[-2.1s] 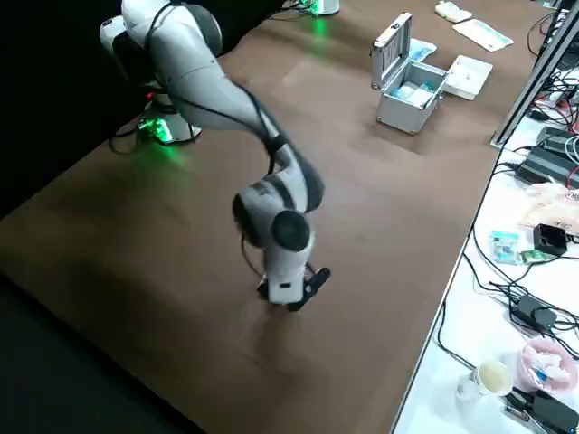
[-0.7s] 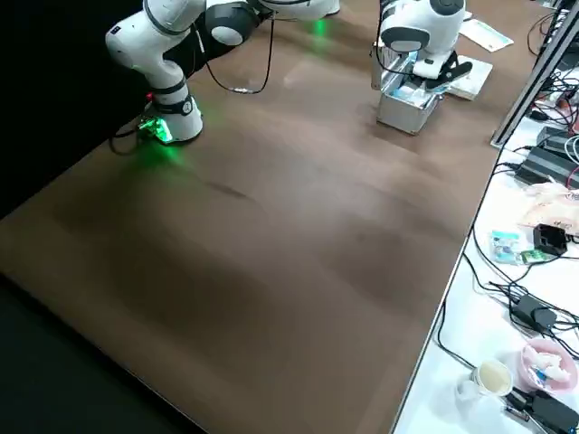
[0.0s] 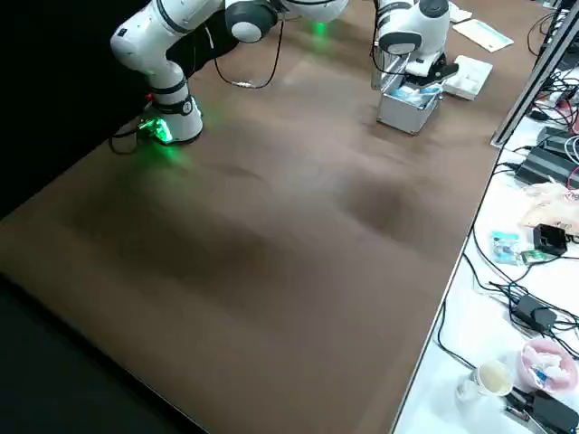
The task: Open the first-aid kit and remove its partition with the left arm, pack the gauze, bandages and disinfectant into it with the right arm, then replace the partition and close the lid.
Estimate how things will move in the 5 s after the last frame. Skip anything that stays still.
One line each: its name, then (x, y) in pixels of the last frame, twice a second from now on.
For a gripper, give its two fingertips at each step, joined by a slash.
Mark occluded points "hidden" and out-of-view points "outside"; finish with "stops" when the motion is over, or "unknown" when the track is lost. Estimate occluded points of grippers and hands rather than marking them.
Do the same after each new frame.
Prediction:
white partition tray: (468, 77) (468, 77) (468, 77) (468, 77) (468, 77) (468, 77) (468, 78) (470, 72) (474, 65) (478, 56) (479, 25)
robot's left gripper: outside outside outside (483, 28)/(488, 22) (471, 53)/(475, 47) (464, 68)/(468, 62) (464, 69)/(467, 64) (464, 69)/(466, 66) (465, 68)/(465, 68) (474, 51)/(474, 51) (478, 11)/(478, 11)
robot's right gripper: (422, 84)/(425, 83) (415, 90)/(417, 88) (411, 96)/(414, 95) (403, 102)/(414, 98) (403, 96)/(426, 86) (406, 79)/(430, 68) (401, 93)/(428, 79) (378, 131)/(404, 113) (362, 132)/(386, 113) (360, 110)/(381, 91) (359, 90)/(383, 71)

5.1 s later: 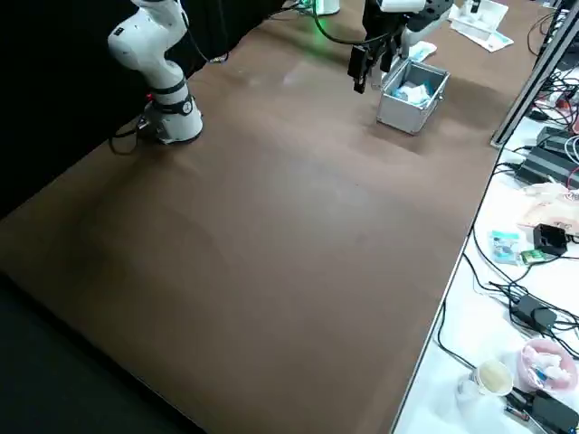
white partition tray: (479, 17) (468, 26) (457, 34) (446, 42) (440, 50) (435, 59) (429, 67) (428, 70) (426, 74) (424, 77) (423, 79)
robot's left gripper: (475, 9)/(475, 8) (461, 11)/(461, 11) (450, 19)/(450, 19) (443, 34)/(443, 34) (436, 44)/(437, 44) (430, 51)/(430, 51) (425, 58)/(426, 57) (424, 61)/(425, 61) (420, 66)/(421, 66) stops
robot's right gripper: (358, 91)/(382, 71) (332, 61)/(357, 40) (324, 61)/(349, 41) (319, 68)/(343, 47) stops

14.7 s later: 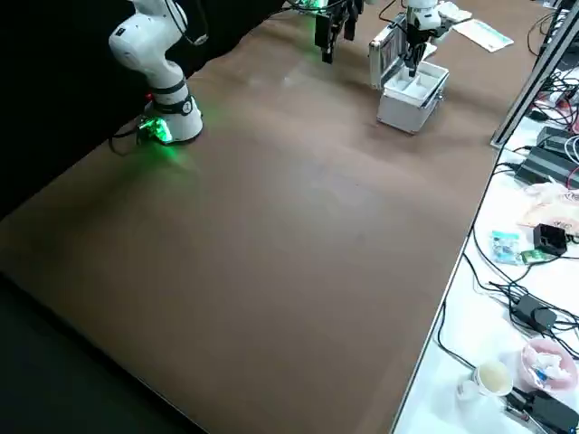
white partition tray: (416, 86) (416, 86) (419, 82) (422, 77) (424, 74) (422, 75) (421, 77) (420, 78) stops
robot's left gripper: (413, 74)/(413, 74) (413, 74)/(413, 74) (413, 73)/(413, 73) (414, 70)/(414, 70) (422, 63)/(422, 63) (419, 65)/(420, 64) (418, 65)/(419, 65) (418, 66)/(418, 66) (416, 68)/(416, 68) stops

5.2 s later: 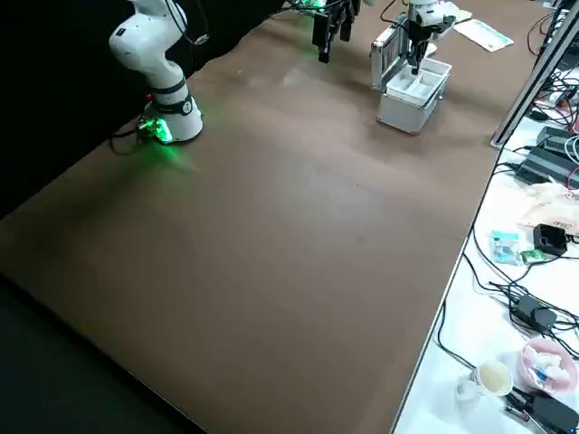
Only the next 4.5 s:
robot's left gripper: (416, 72)/(416, 72) (415, 72)/(415, 72) (415, 72)/(415, 72) (414, 72)/(415, 72) (413, 74)/(413, 74) (412, 77)/(412, 77) (411, 78)/(412, 77) (411, 79)/(414, 75) (416, 66)/(420, 61) (421, 56)/(427, 48)

